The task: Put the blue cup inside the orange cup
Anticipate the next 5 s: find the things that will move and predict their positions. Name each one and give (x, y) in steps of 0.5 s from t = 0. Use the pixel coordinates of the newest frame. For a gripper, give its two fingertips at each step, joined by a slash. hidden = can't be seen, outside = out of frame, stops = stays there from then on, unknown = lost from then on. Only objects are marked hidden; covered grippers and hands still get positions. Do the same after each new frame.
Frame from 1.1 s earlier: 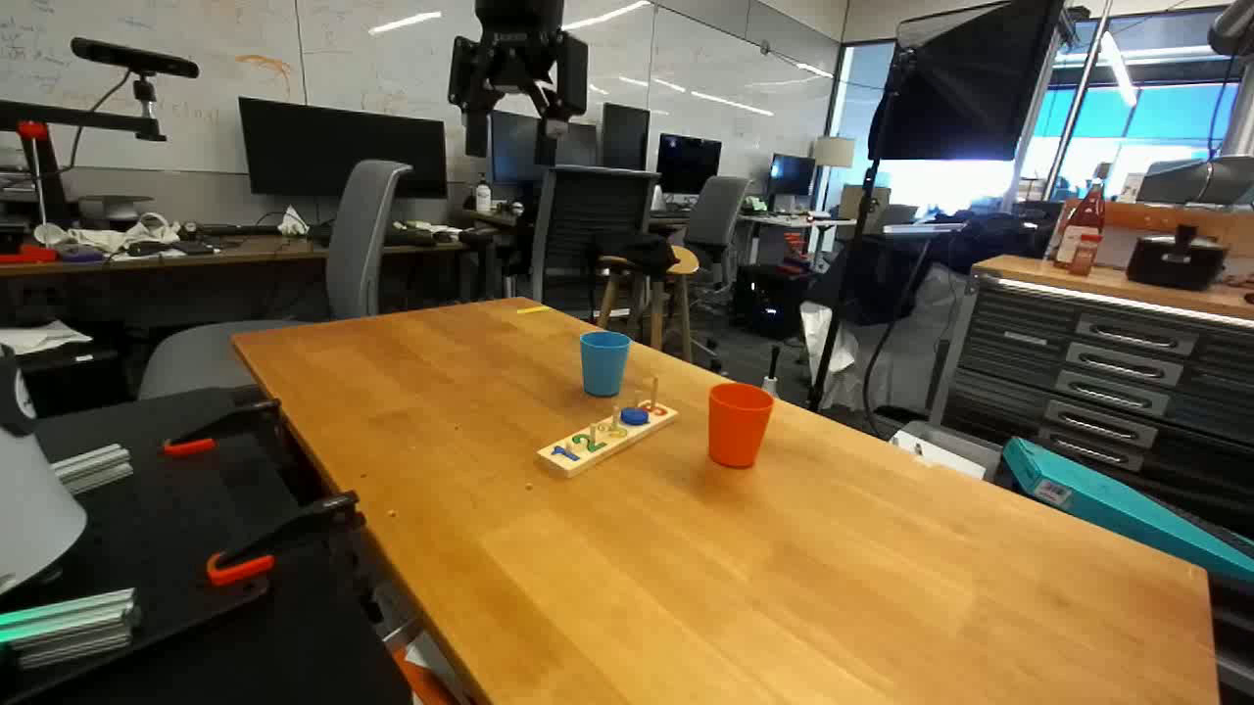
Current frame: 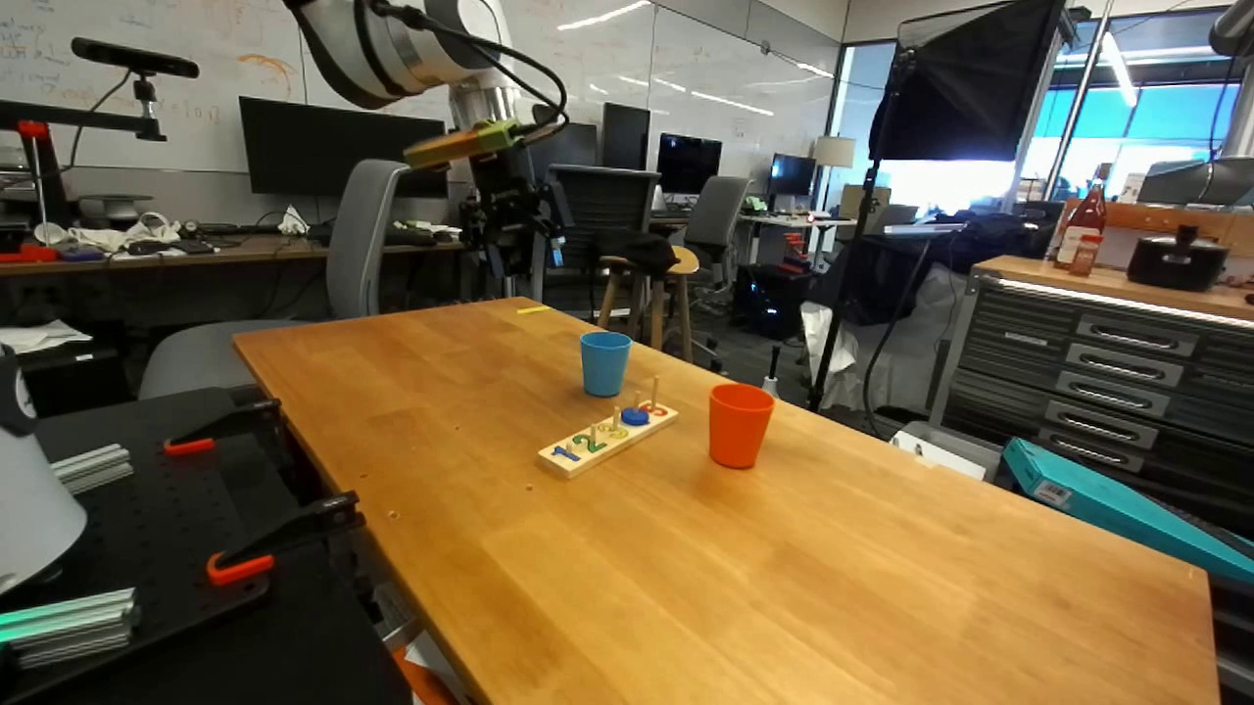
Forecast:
blue cup: (604, 362) (604, 362) (604, 362) (607, 360) (651, 332) (695, 305) (721, 302) (722, 337) (725, 358) (730, 357) (735, 353)
gripper: (556, 268)/(502, 277) (602, 301)/(553, 309) (600, 342)/(553, 343) (597, 354)/(574, 354) (590, 358)/(588, 358) (646, 326)/(644, 326) (730, 286)/(728, 286) (726, 332)/(723, 332) (703, 359)/(700, 360) (713, 355)/(710, 355) (722, 352)/(719, 352)

